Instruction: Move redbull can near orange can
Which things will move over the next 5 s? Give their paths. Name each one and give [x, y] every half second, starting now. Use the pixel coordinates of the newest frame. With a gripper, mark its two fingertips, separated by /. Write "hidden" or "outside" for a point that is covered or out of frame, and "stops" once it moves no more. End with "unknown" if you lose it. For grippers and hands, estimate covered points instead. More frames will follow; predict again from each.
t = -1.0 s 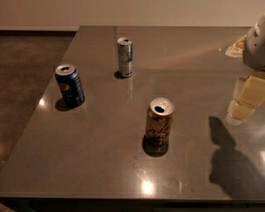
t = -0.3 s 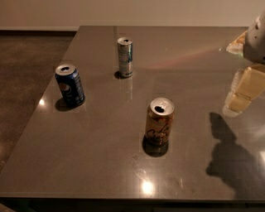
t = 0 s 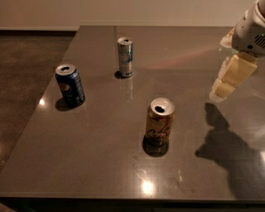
robot gripper: [214, 99]/[222, 43] [190, 84]/[207, 37] [164, 73]/[188, 35] [148, 73]/[171, 37] [133, 74]/[154, 39] [120, 72]/[141, 40] [114, 68]/[136, 39] [109, 64]/[132, 39] [107, 60]/[130, 37] [114, 55]/[126, 47] [118, 54]/[129, 47]

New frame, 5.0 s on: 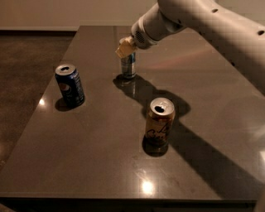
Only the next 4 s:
silver Red Bull can: [128, 58] [131, 60] [139, 64] [146, 70] [147, 82] [147, 87] stops
robot gripper: [118, 54]/[129, 47] [121, 56]/[132, 49] [130, 60]/[141, 52] [137, 67]/[147, 59] [137, 79]/[148, 70] [137, 84]/[148, 75] [137, 86]/[148, 76] stops

